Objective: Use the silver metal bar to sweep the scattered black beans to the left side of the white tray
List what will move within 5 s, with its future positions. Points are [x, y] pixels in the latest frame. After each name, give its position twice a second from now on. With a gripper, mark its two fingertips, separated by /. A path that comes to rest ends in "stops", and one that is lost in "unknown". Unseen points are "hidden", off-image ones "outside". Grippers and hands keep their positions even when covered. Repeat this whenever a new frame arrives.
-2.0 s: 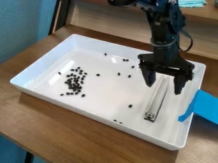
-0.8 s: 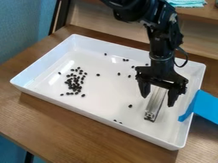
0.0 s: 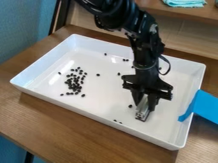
silver metal bar: [150, 98] [128, 89] [112, 79] [101, 74] [84, 72] [58, 69] [44, 63] [39, 51] [68, 56] [105, 65] [142, 73]
black beans: [84, 80] [84, 80] [84, 78] [83, 76] [79, 74] [63, 71] [61, 72] stops
white tray: [115, 87] [115, 87] [116, 85] stops
black robot gripper: [138, 106]/[151, 111] [116, 96]/[127, 100] [101, 85]/[112, 88] [90, 80]/[100, 84] [74, 78]/[84, 81] [47, 74]/[57, 79] [31, 68]/[42, 73] [26, 56]/[37, 61] [55, 61]/[67, 66] [92, 71]/[105, 76] [130, 81]/[143, 85]

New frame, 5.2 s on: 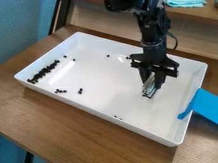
silver metal bar: [156, 77] [159, 79] [157, 77] [150, 73] [144, 68] [132, 64] [113, 60] [95, 56] [79, 55] [65, 48] [68, 44]
black beans: [61, 72] [61, 72] [61, 72] [62, 72] [63, 70] [63, 68] [60, 67] [58, 67] [57, 66] stops
white tray: [117, 84] [117, 84] [117, 83] [118, 83] [119, 81] stops
black robot gripper: [145, 84]/[158, 89] [149, 86]/[161, 90] [147, 84]/[159, 88] [140, 79]/[152, 83] [133, 75]/[144, 78] [121, 70]/[131, 73] [103, 65]/[113, 67] [85, 61]/[95, 64] [68, 60]/[79, 62] [54, 53]/[65, 56] [56, 50]/[68, 54]

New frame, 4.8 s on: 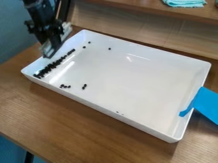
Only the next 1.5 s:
silver metal bar: [56, 39] [85, 51] [125, 67] [149, 82]
black robot gripper: [45, 45]/[57, 49] [72, 58]/[84, 62] [113, 76]/[126, 79] [137, 90]/[149, 94]

